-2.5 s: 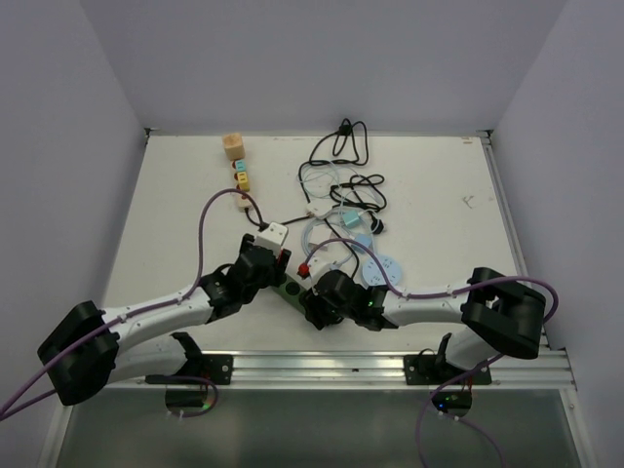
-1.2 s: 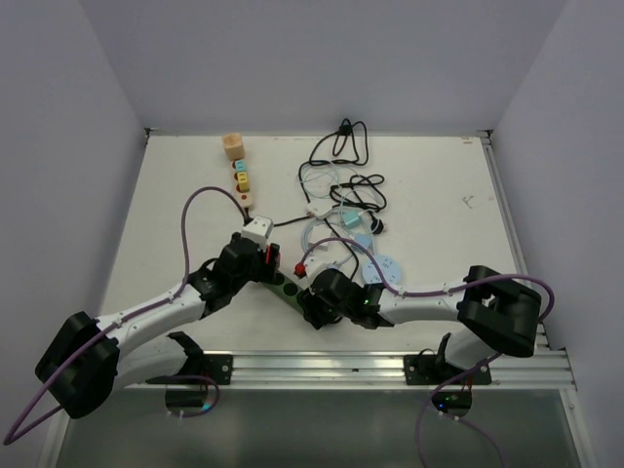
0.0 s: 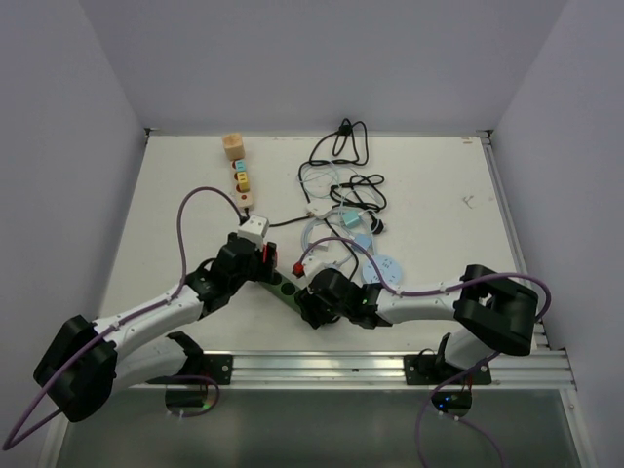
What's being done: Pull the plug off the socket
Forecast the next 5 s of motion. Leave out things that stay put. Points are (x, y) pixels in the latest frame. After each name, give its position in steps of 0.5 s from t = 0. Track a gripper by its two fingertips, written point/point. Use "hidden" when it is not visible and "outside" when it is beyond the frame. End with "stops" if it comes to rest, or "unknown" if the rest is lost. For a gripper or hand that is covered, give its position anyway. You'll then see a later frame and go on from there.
red cube plug: (264, 257) (265, 259) (266, 260) (265, 261) (263, 261) hidden (255, 260) (256, 264) (254, 267) (260, 265) (262, 265)
robot's left gripper: (250, 255)/(273, 261) (252, 254)/(275, 262) (255, 252)/(278, 261) (250, 254)/(272, 260) (252, 253)/(275, 262) (250, 253)/(273, 261) (242, 254)/(265, 260) (243, 256)/(267, 263) (239, 262)/(263, 267) (244, 259)/(268, 266) (250, 256)/(273, 264)

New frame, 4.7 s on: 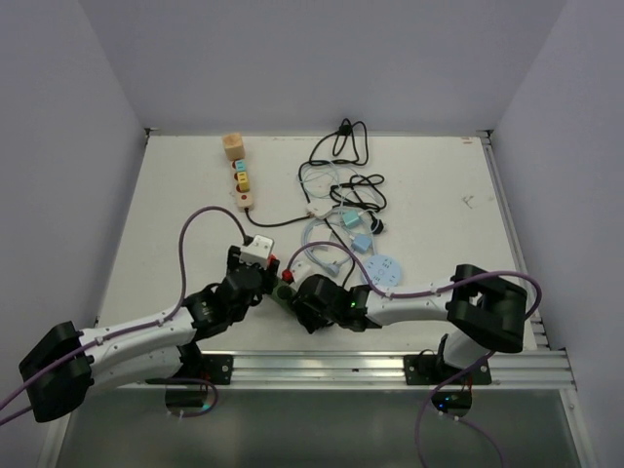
red cube plug: (263, 264) (262, 266) (261, 267) (267, 264) (270, 262) (269, 261) (270, 261) (274, 255) (274, 254) (275, 254) (274, 248)
robot's left gripper: (247, 257)/(271, 264) (252, 256)/(275, 264) (246, 262)/(269, 269) (252, 259)/(275, 267) (257, 254)/(280, 264) (253, 254)/(276, 263) (254, 255)/(277, 263) (258, 246)/(281, 256) (259, 247)/(282, 257) (262, 246)/(284, 257) (255, 245)/(278, 254)

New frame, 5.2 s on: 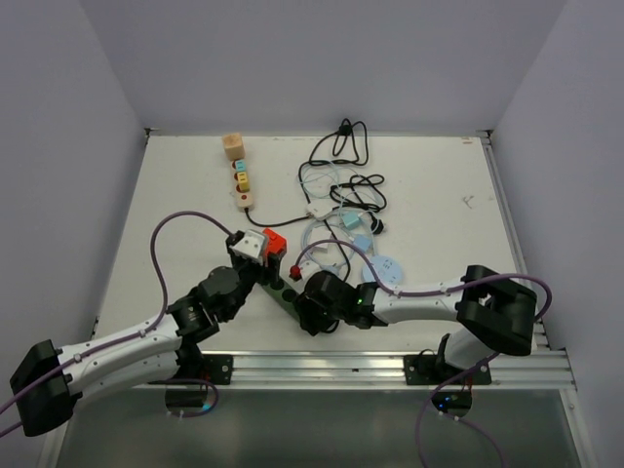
green power strip: (292, 299) (302, 289) (307, 285) (307, 285) (306, 286) (306, 286) (309, 282) (317, 274) (322, 270) stops
red cube plug: (273, 243) (286, 219) (302, 190) (293, 192) (297, 193) (295, 197) stops
round blue socket: (381, 274) (381, 274) (381, 274) (381, 274) (381, 274) (381, 274) (383, 273) (388, 269) (393, 263) stops
robot's left gripper: (258, 239)/(281, 249) (258, 231)/(282, 237) (289, 190)/(312, 194) (281, 191)/(301, 191) (286, 190)/(306, 191) (277, 190)/(304, 191) (253, 164)/(286, 163) (195, 177)/(235, 179) (187, 208)/(226, 209) (165, 211)/(206, 207) (163, 212)/(204, 206)
robot's right gripper: (304, 325)/(316, 315) (310, 319)/(324, 310) (318, 316)/(334, 308) (317, 316)/(334, 308) (317, 316)/(334, 308) (316, 317)/(334, 308) (319, 316)/(336, 309) (333, 297)/(350, 292) (327, 278)/(348, 270) (261, 228)/(278, 220) (242, 220)/(259, 212)

